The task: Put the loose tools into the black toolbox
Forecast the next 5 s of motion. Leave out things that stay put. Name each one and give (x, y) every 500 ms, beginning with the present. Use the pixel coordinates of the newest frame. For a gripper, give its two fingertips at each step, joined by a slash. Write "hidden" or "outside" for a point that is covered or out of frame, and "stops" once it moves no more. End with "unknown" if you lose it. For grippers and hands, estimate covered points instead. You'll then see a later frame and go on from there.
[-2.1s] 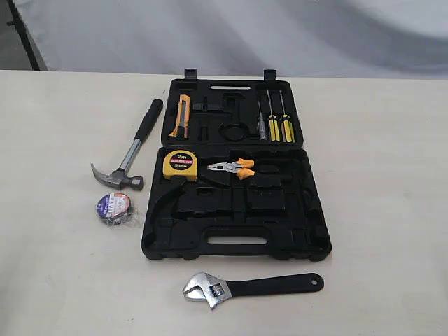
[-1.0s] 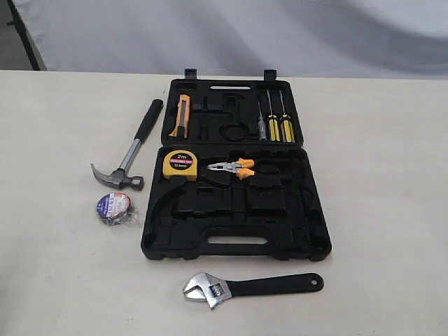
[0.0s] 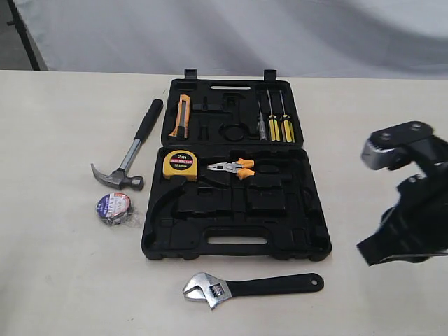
adjustable wrench: (249, 288) (249, 288) (249, 288) (242, 290) (233, 292) (208, 274) (202, 307) (205, 298) (219, 254) (234, 210) (245, 176)
robot's right gripper: (378, 252)/(378, 252) (255, 265)/(255, 265) (237, 310)/(237, 276) (234, 302)/(233, 274) (223, 310)/(220, 289) (210, 237)/(209, 234) (211, 197)/(211, 197) (186, 310)/(191, 274) (186, 321)/(190, 295) (212, 250)/(213, 230) (233, 175)/(238, 159)

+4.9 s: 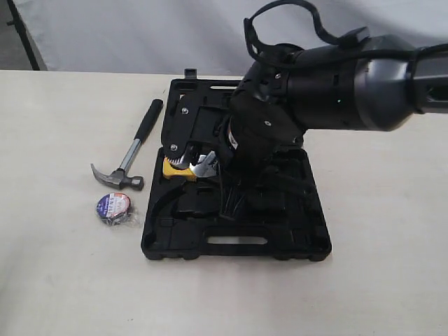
black toolbox: (235, 172) (235, 172) (235, 172) (235, 172) (235, 172) (234, 171) (234, 171) (235, 170) (235, 170) (235, 170) (243, 165)
adjustable wrench: (245, 175) (247, 182) (248, 189) (249, 190) (249, 190) (248, 187) (248, 186) (247, 190) (244, 195) (242, 196) (249, 190)
robot's right gripper: (233, 180)/(237, 164) (235, 192)/(238, 177) (229, 191)/(238, 162) (228, 171)/(245, 154) (228, 190)/(241, 172) (234, 176)/(236, 173) (235, 179)/(236, 174) (232, 178)/(234, 173) (219, 148)/(221, 146) (223, 202)/(223, 202) (260, 192)/(260, 192)

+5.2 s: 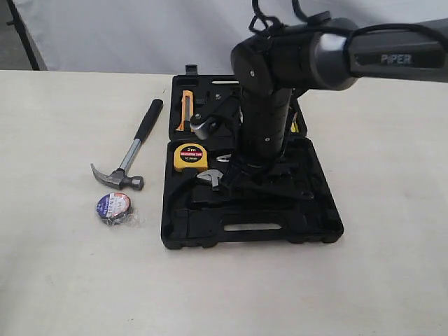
black toolbox: (246, 163) (246, 163) (246, 163) (248, 158) (249, 153) (250, 153) (248, 157) (247, 160) (230, 186) (228, 193) (228, 193)
adjustable wrench: (252, 187) (252, 187) (252, 187) (252, 178) (253, 170) (253, 171) (253, 174) (252, 178) (234, 206) (233, 215) (233, 215)
robot's right gripper: (259, 179)/(260, 179) (291, 165)/(298, 160) (284, 195)/(298, 175) (288, 202)/(294, 188) (290, 168)/(295, 151) (281, 174)/(281, 174) (247, 185)/(247, 185) (232, 207)/(232, 207) (209, 244)/(209, 244) (212, 220)/(212, 220) (102, 193)/(109, 190)

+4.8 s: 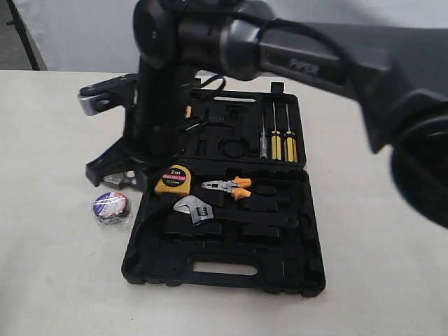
wrapped electrical tape roll: (111, 208) (111, 208) (111, 208) (106, 194) (176, 119) (236, 141) (235, 145) (236, 145) (237, 146) (237, 146) hidden
claw hammer: (131, 150) (131, 150) (131, 150) (131, 150) (131, 150) (131, 150) (131, 150) (131, 150) (131, 150) (127, 152) (116, 155)
robot's right gripper: (144, 190)/(144, 190) (71, 198)/(112, 182) (81, 210)/(120, 193) (85, 201)/(119, 185) (183, 129)/(213, 124) (222, 146)/(250, 142) (220, 124)/(256, 119) (227, 139)/(248, 137) (139, 124)/(164, 120) (115, 168)/(140, 167) (113, 175)/(134, 176)

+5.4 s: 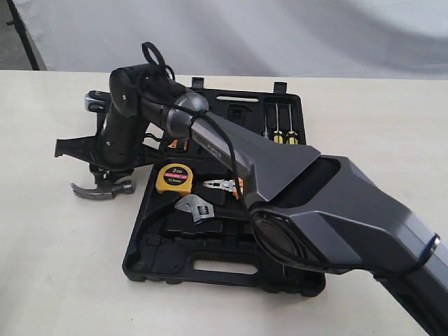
claw hammer: (106, 158) (143, 153) (179, 147) (194, 162) (195, 192) (196, 209) (196, 209) (196, 209) (213, 196) (235, 179) (229, 213)
robot's right gripper: (97, 182)/(109, 183) (62, 144)/(76, 144) (129, 152)/(142, 148) (208, 193)/(222, 197) (177, 210)/(208, 223) (182, 157)/(218, 143) (200, 211)/(178, 181) (201, 226)/(178, 199) (198, 221)/(191, 213) (192, 166)/(193, 156) (182, 233)/(184, 222)

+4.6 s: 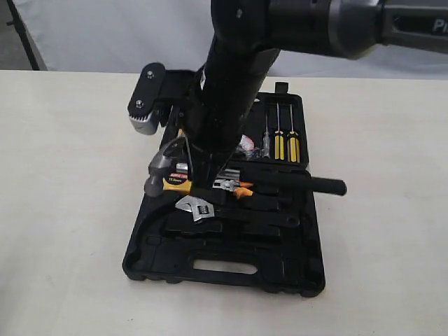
claw hammer: (239, 176) (226, 222) (221, 234) (221, 235) (221, 235) (219, 242) stops
robot's right gripper: (194, 181)/(197, 170) (183, 235)/(185, 225) (180, 244)/(186, 220) (188, 221)/(188, 221) (194, 240)/(194, 239) (201, 226)/(202, 226) (188, 217)/(188, 217) (362, 171)/(362, 171) (442, 196)/(443, 196) outside outside

